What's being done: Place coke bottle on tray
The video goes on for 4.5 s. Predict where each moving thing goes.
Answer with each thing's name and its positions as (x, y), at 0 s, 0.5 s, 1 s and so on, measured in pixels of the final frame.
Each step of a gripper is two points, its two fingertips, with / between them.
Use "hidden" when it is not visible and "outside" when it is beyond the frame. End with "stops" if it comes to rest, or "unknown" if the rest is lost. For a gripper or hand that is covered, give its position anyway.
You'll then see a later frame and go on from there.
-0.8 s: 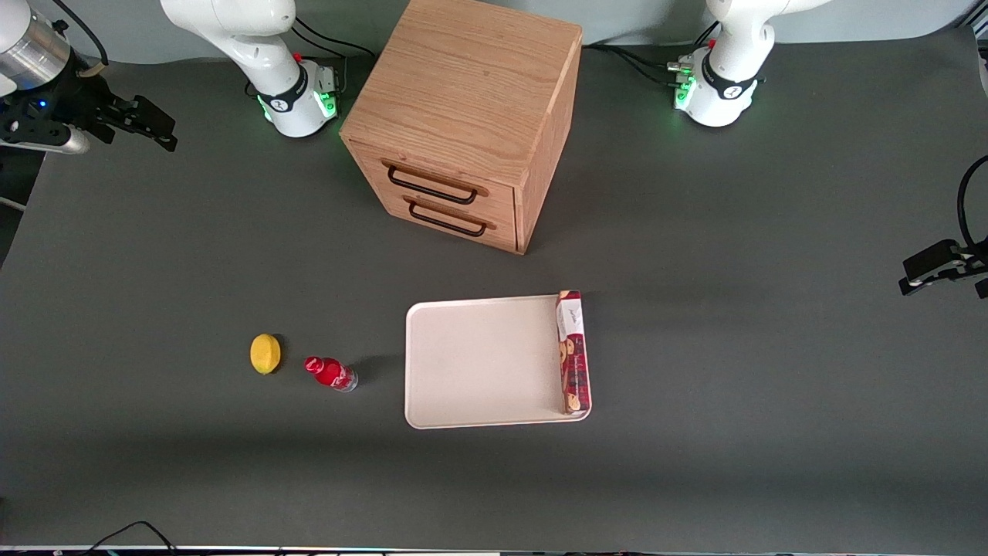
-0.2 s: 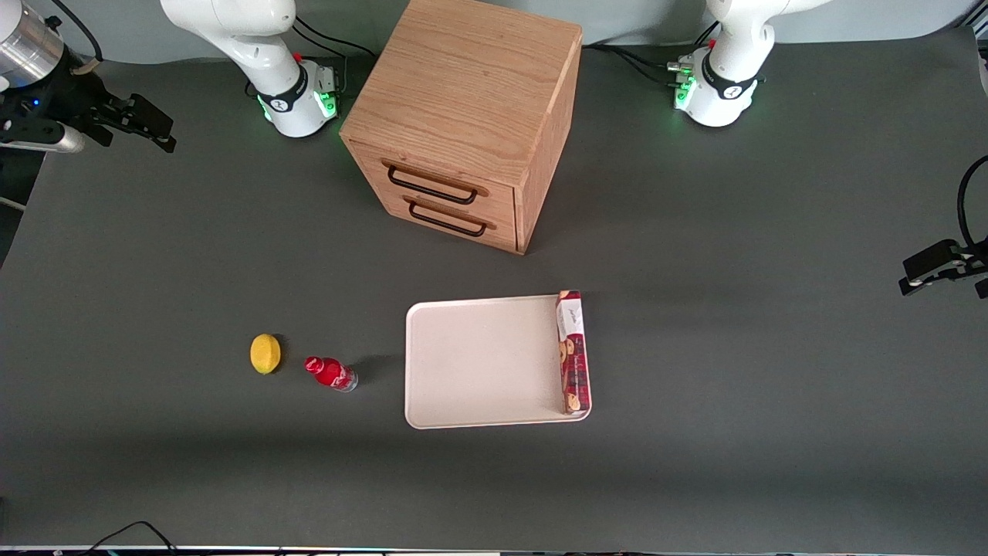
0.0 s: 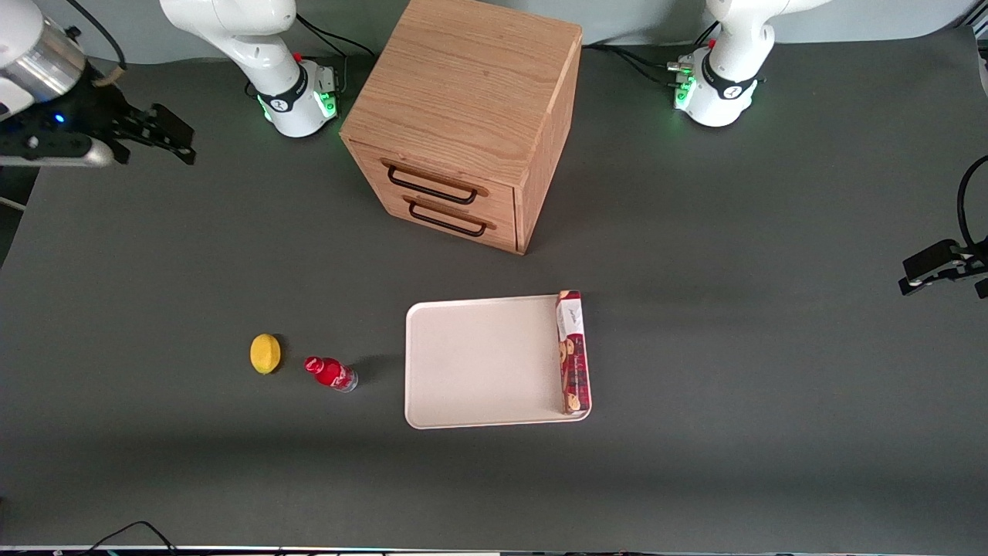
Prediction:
red coke bottle: (332, 374) (332, 374) (332, 374) (334, 375) (334, 369) (346, 348) (395, 345) (428, 342) stops
gripper: (134, 162)/(194, 162) (215, 303)/(271, 299) (286, 367)/(333, 370) (306, 369)/(340, 371) (316, 366)/(332, 367) (325, 327)/(344, 328) (408, 323)/(424, 327) (409, 336)/(432, 342) (276, 266)/(334, 278) (87, 164)/(157, 169)

